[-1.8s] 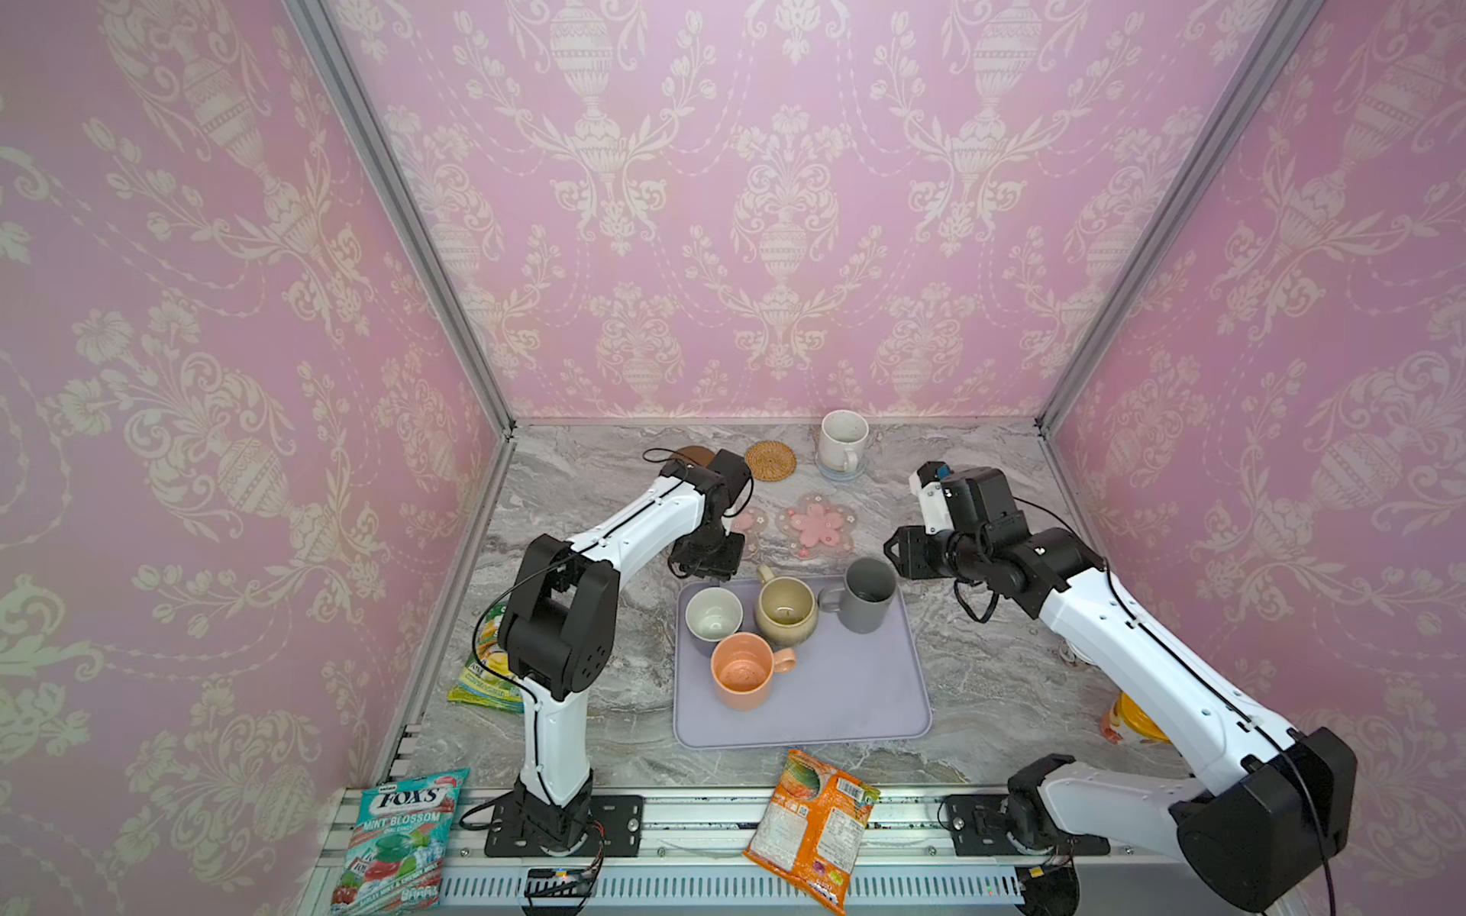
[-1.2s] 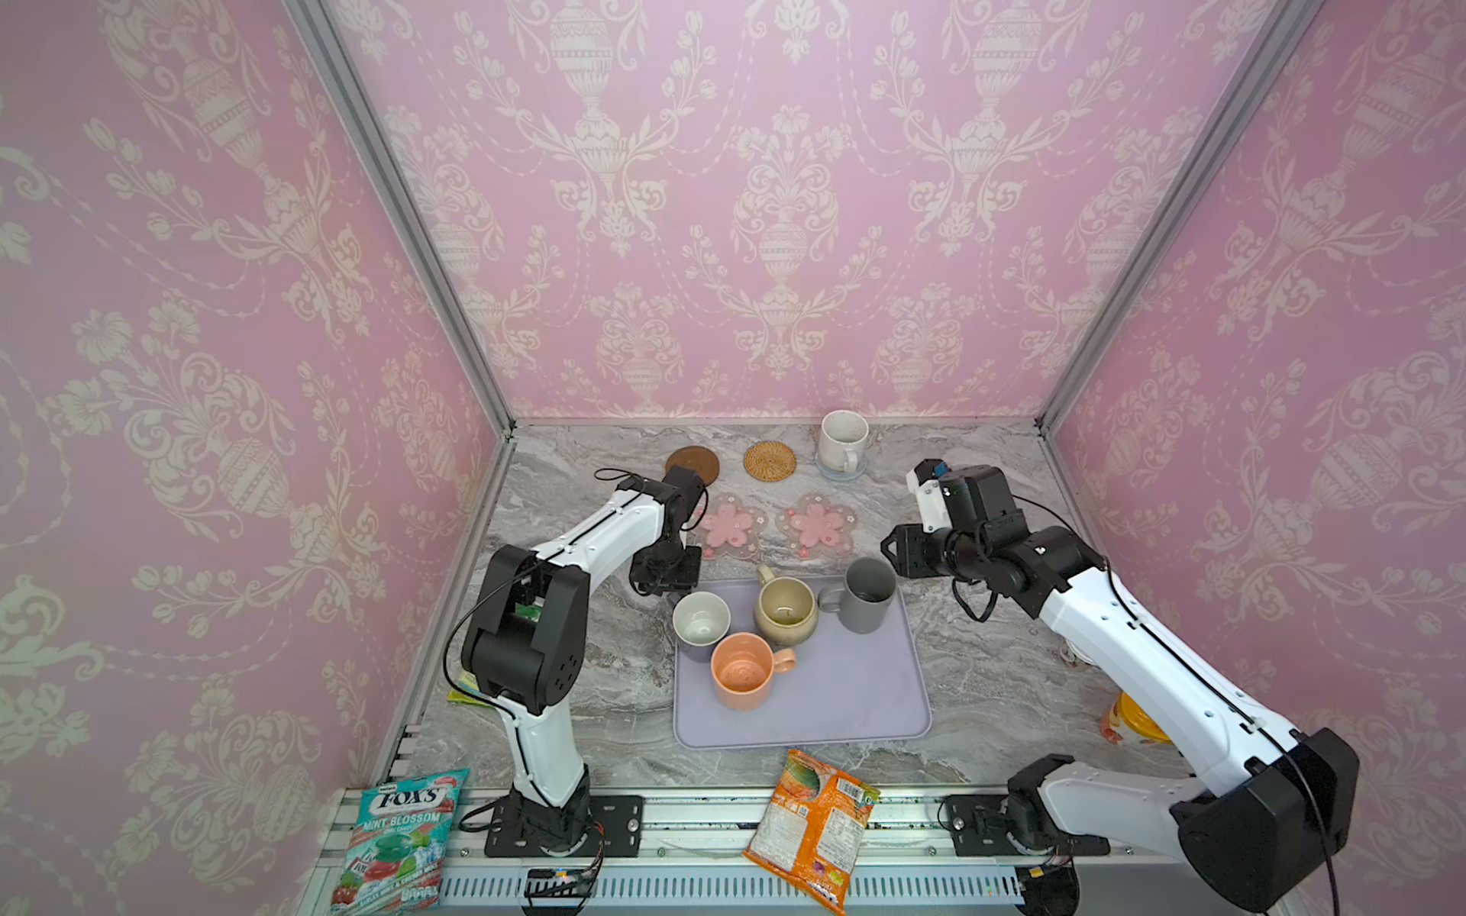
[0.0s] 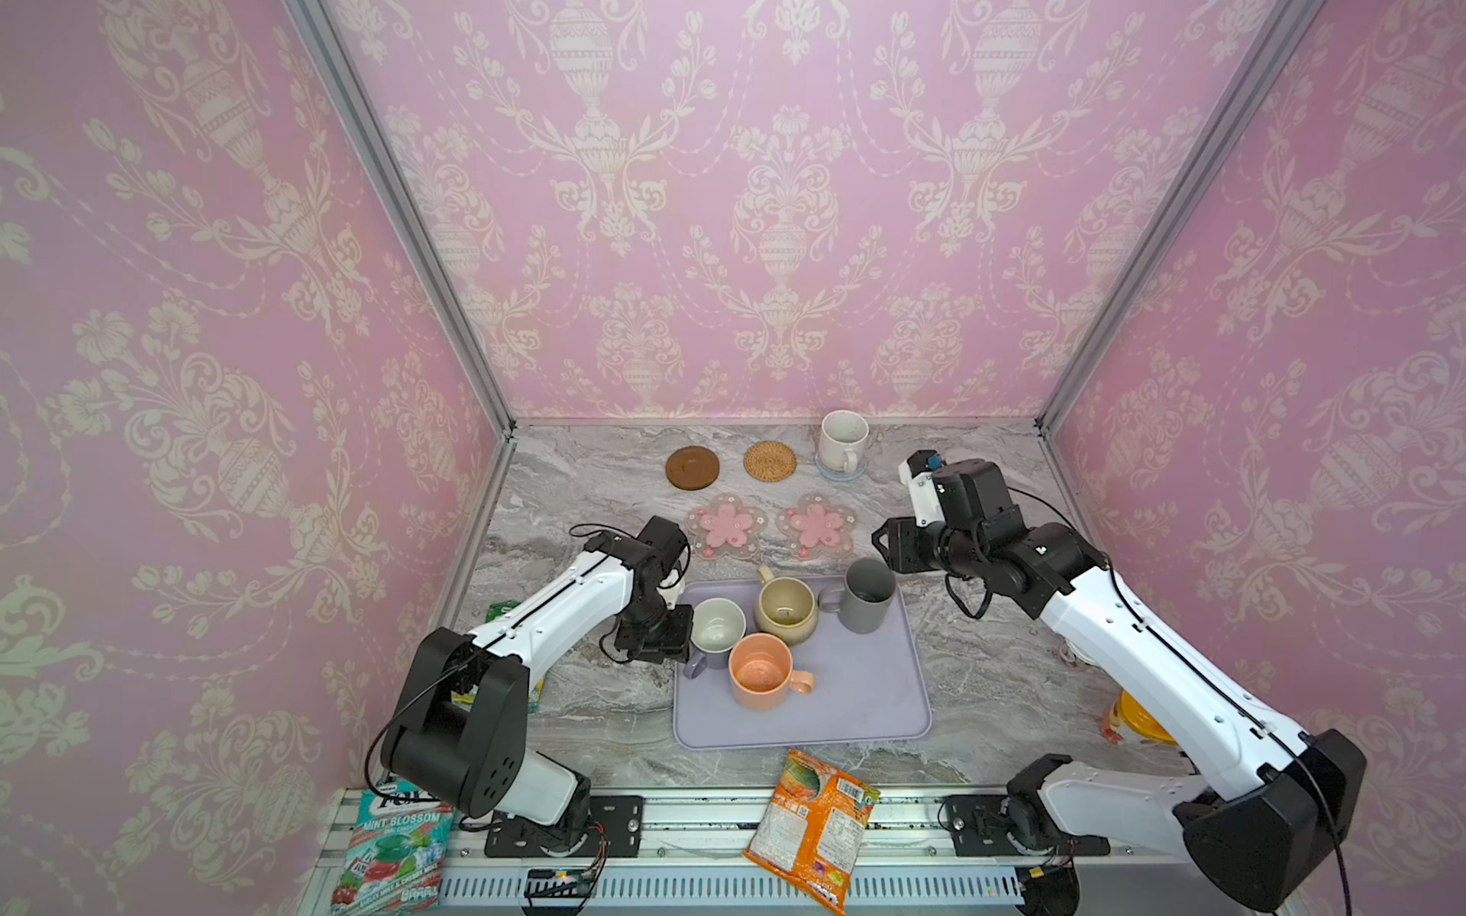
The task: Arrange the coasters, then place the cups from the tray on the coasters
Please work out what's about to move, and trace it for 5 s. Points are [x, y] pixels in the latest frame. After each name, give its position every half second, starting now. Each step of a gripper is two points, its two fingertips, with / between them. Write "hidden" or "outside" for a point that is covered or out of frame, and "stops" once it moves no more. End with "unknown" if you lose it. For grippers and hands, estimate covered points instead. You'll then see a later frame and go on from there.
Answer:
robot's left gripper: [662, 661]/[686, 661] [662, 658]/[688, 658] [679, 662]/[706, 667] [696, 663]/[711, 666] [701, 655]/[709, 657] [695, 638]/[703, 640] [693, 591]/[701, 592] [687, 539]/[695, 540] [684, 487]/[691, 488] [691, 465]/[697, 465] [681, 472]/[688, 473]
robot's right gripper: [873, 537]/[899, 535] [872, 532]/[898, 529] [874, 532]/[901, 527] [876, 533]/[904, 528] [876, 534]/[904, 529] [877, 533]/[905, 528] [879, 533]/[908, 526] [885, 527]/[914, 521] [881, 513]/[911, 507] [876, 502]/[905, 496] [865, 498]/[892, 493]

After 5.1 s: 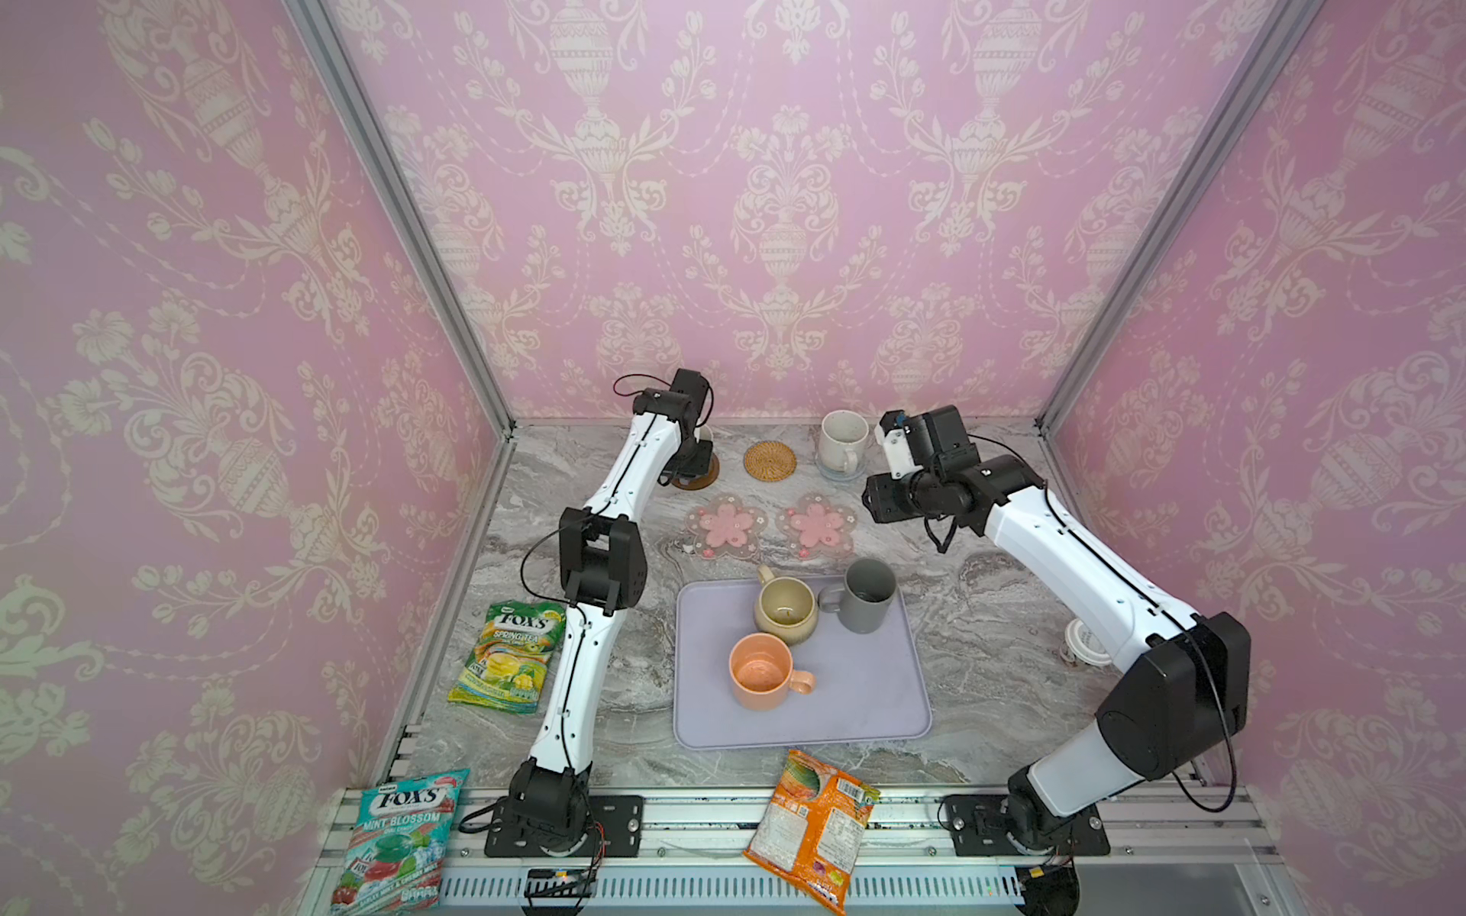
robot's left gripper: [681, 473]/[688, 474] [682, 477]/[689, 477] [682, 474]/[688, 475] [681, 470]/[693, 471] [671, 473]/[688, 474] [642, 498]/[662, 499] [638, 554]/[660, 555] [661, 579]/[683, 580] [721, 556]/[741, 559] [765, 540]/[783, 544] [812, 569]/[827, 575]
robot's right gripper: [865, 499]/[892, 493] [865, 499]/[892, 493] [865, 499]/[892, 493] [864, 499]/[891, 494] [862, 498]/[889, 493] [875, 511]/[904, 506] [885, 552]/[914, 547] [883, 591]/[911, 586] [879, 588]/[908, 583] [877, 600]/[903, 598] [886, 611]/[913, 610]

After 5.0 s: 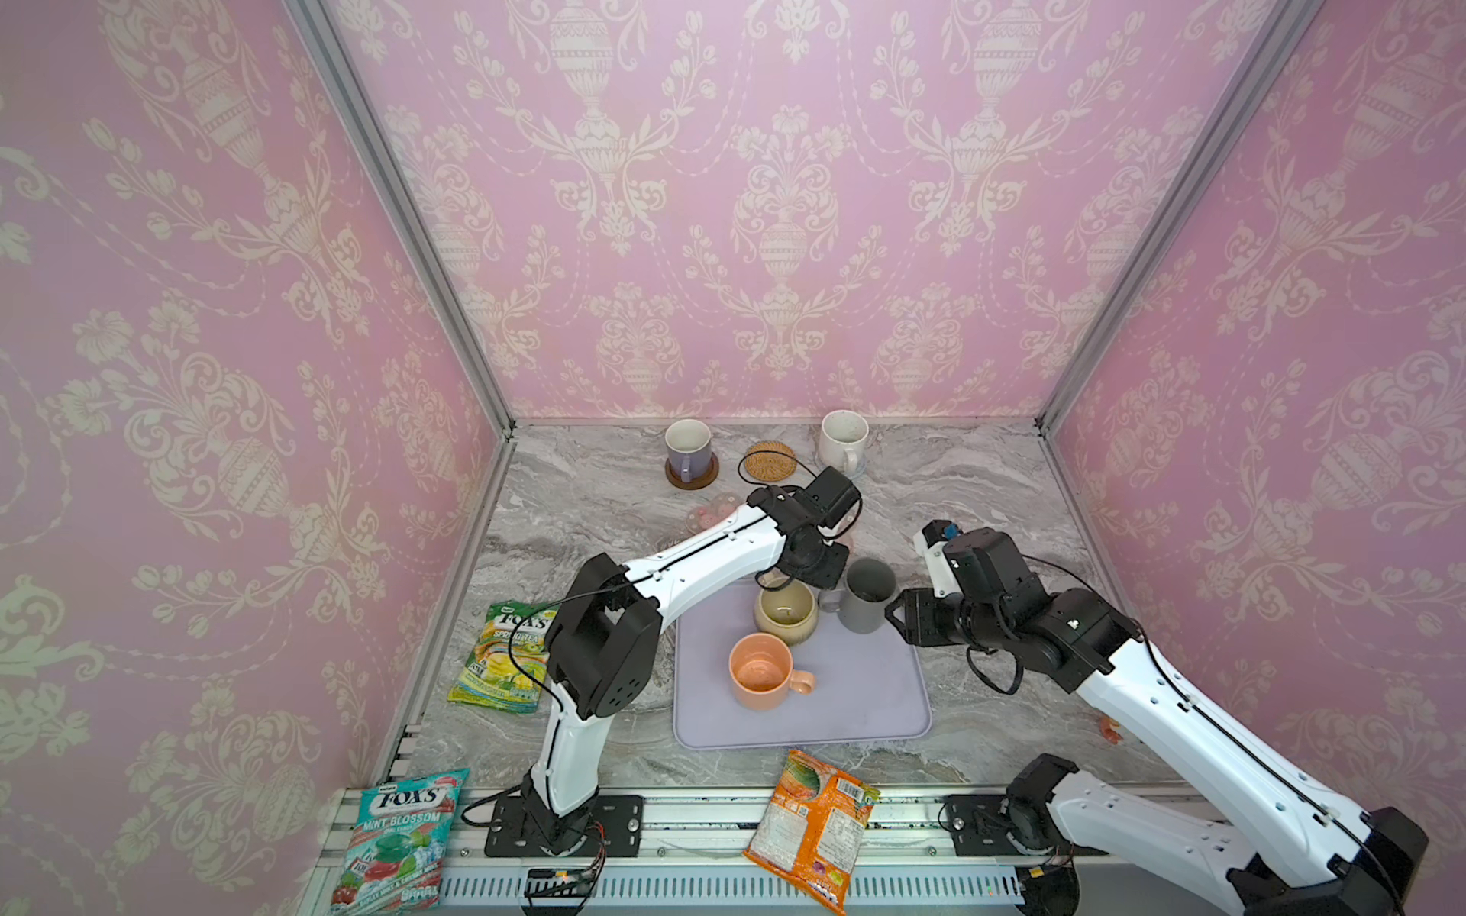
robot's left gripper: [813, 570]/[828, 576] [821, 590]/[835, 597] [830, 629]/[844, 634] [839, 623]/[854, 629] [793, 569]/[810, 575] [730, 560]/[750, 564] [725, 558]/[745, 562] stops
robot's right gripper: [887, 612]/[913, 611] [891, 615]/[917, 613] [891, 623]/[918, 622] [882, 638]/[908, 637] [866, 636]/[892, 635] [847, 629]/[873, 628] [860, 629]/[889, 628] [876, 637]/[901, 635] [877, 644]/[896, 643] [879, 644]/[886, 643] [875, 631]/[882, 630]

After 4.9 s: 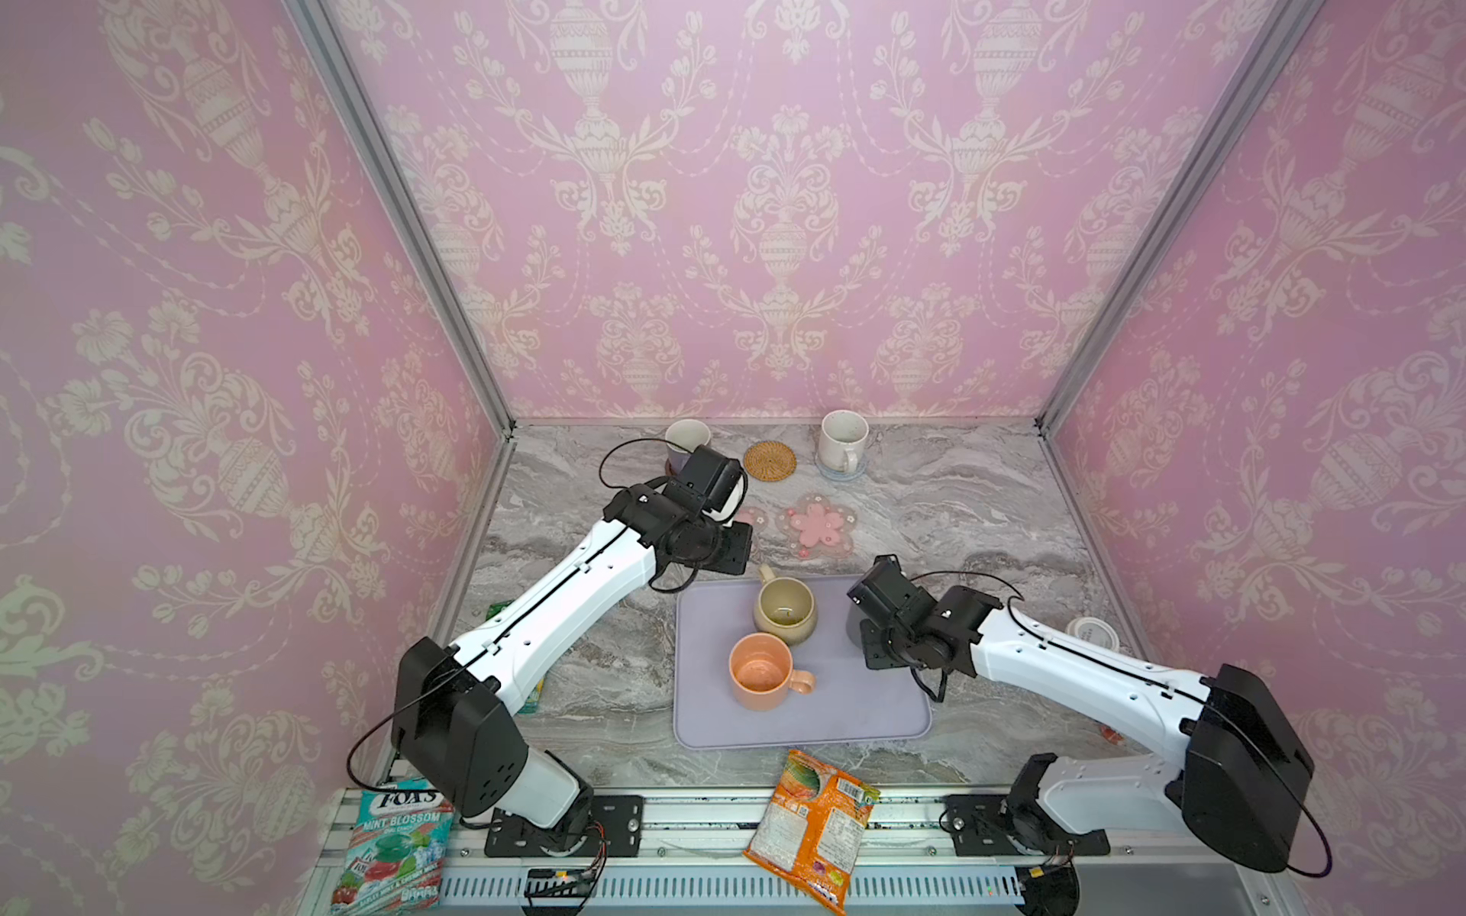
gray mug: [871, 609] [855, 571] [832, 521] [797, 483] [786, 458] [782, 448] stops
robot's left gripper: [726, 553]/[746, 556] [712, 548]/[731, 550] [697, 542]/[716, 543] [687, 534]/[704, 534] [677, 525]/[694, 525] [681, 526]/[697, 525] [689, 528]/[703, 526] stops
robot's right gripper: [879, 641]/[886, 640] [864, 595]/[871, 594] [836, 546]/[843, 544] [801, 504]/[808, 503] [784, 474]/[791, 473] [784, 468]/[790, 467] [777, 458]/[783, 457] stops

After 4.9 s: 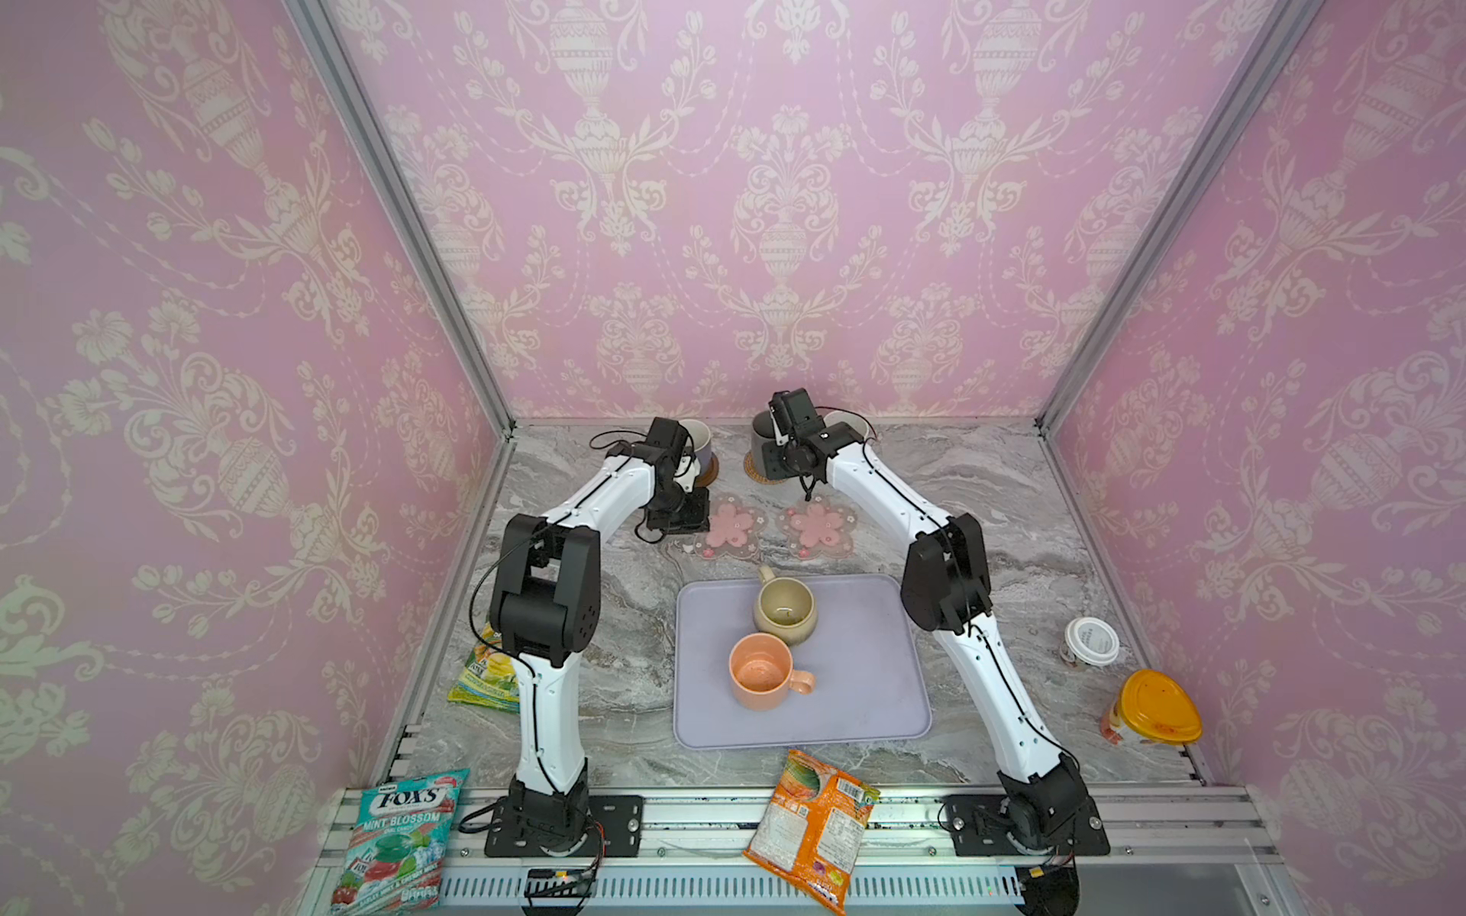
beige mug: [786, 609] [786, 609] [786, 609] [786, 609] [786, 609] [786, 609] [786, 609] [786, 609] [790, 609] [802, 619] [809, 627]
robot's left gripper: [693, 530]/[707, 528] [683, 539]/[698, 538] [667, 568]/[684, 567] [679, 578]/[699, 579] [694, 597]/[713, 599] [737, 565]/[754, 568] [755, 559]/[772, 563] [730, 568]/[747, 572] [749, 577]/[765, 580] [807, 578]/[822, 582] [828, 597]/[842, 602]
robot's right gripper: [774, 459]/[787, 457] [802, 441]/[821, 438] [859, 492]/[883, 488] [910, 563]/[937, 561] [911, 597]/[938, 595] [894, 597]/[921, 594] [894, 597]/[922, 593] [882, 595]/[909, 591] [889, 593]/[917, 589] [898, 595]/[927, 590] [898, 603]/[928, 597]

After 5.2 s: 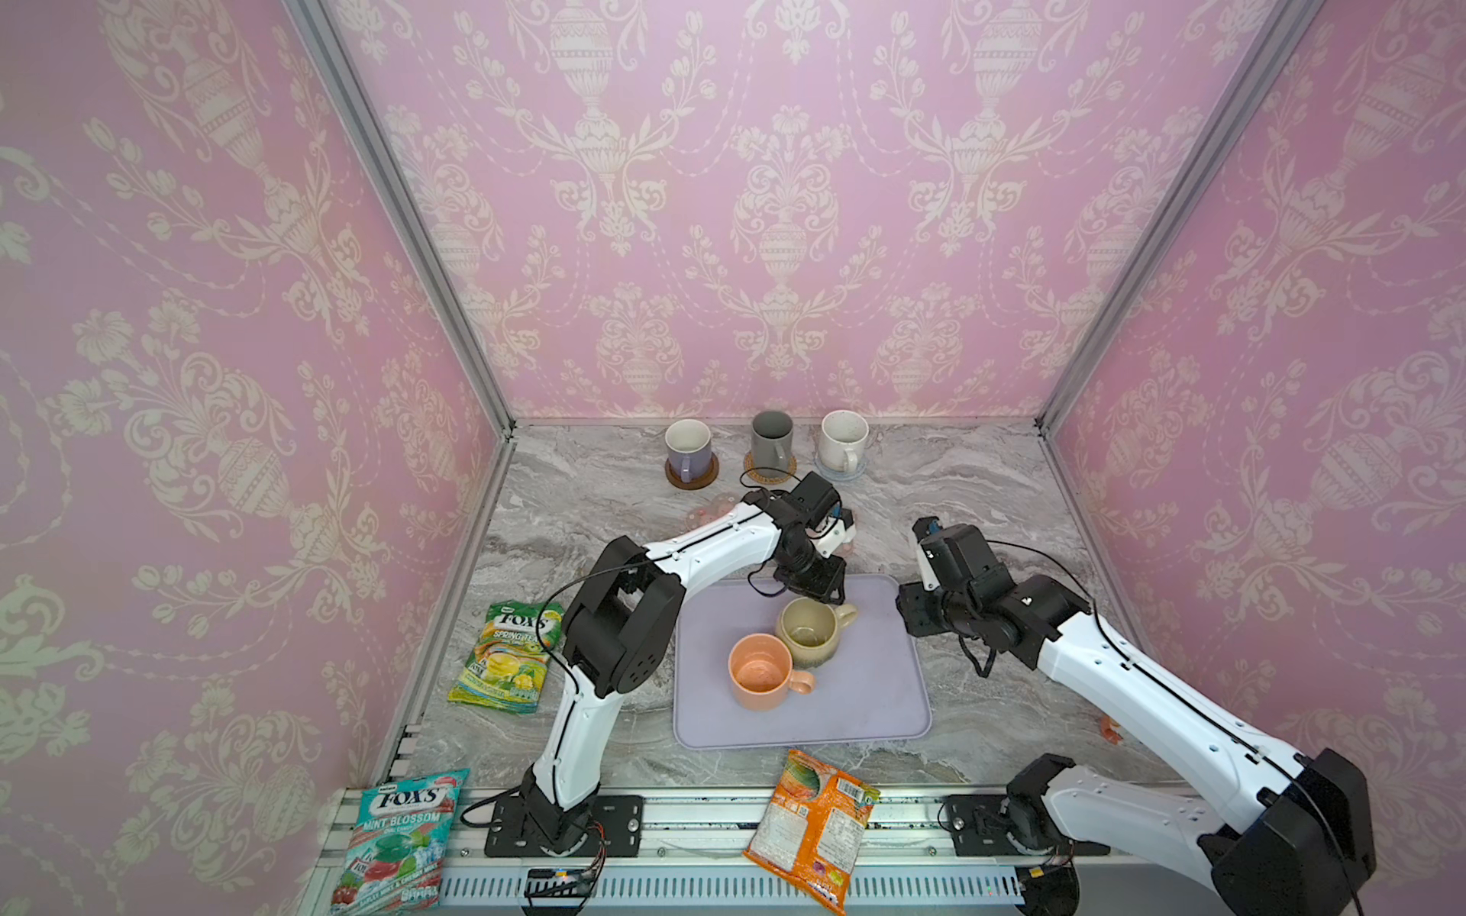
beige mug: [811, 630] [811, 630] [811, 630] [811, 630] [825, 634] [834, 641] stops
robot's left gripper: [828, 597]/[841, 602] [803, 573]/[818, 579] [737, 595]/[754, 599] [746, 610]/[763, 614] [774, 612]/[791, 615] [786, 615]/[803, 619] [790, 611]/[807, 614] [788, 612]/[805, 616] [785, 617]/[802, 622] stops
robot's right gripper: [898, 603]/[927, 598] [882, 606]/[910, 600] [861, 598]/[888, 593] [858, 597]/[884, 592] [848, 603]/[873, 595] [859, 628]/[885, 619] [875, 621]/[902, 613] [871, 622]/[898, 614] [876, 638]/[903, 632] stops

